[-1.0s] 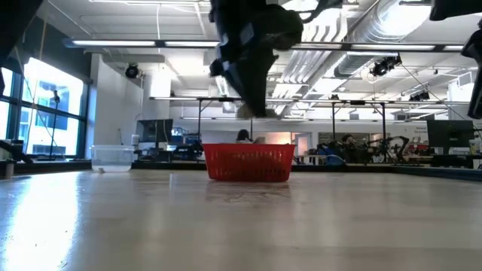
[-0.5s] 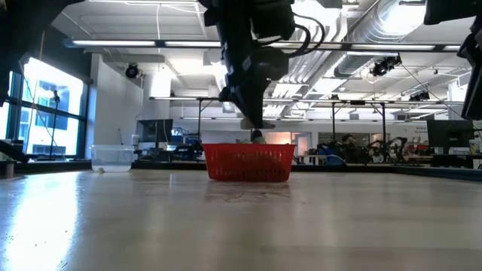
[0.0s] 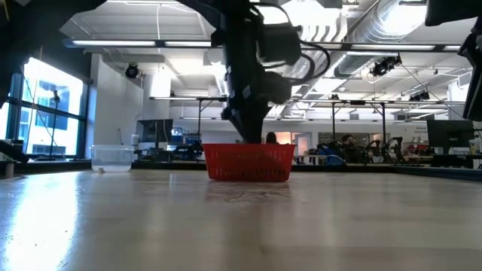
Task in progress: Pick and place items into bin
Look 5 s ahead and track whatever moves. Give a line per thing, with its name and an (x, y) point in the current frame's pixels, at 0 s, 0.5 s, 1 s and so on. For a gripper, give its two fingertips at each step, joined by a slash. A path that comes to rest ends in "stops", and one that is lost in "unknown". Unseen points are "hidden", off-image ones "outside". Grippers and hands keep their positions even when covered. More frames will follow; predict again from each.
robot's left gripper: (255, 151)/(257, 151) (260, 124)/(265, 121) (297, 13)/outside outside outside (166, 14)/outside (129, 16)/(123, 3) (134, 79)/(133, 67) (131, 96)/(132, 84) stops
robot's right gripper: (475, 118)/(470, 117) (472, 117)/(467, 116) outside/(480, 115) (427, 58)/(417, 77) outside outside (391, 0)/(385, 14) (391, 39)/(384, 52) (382, 57)/(377, 68) stops

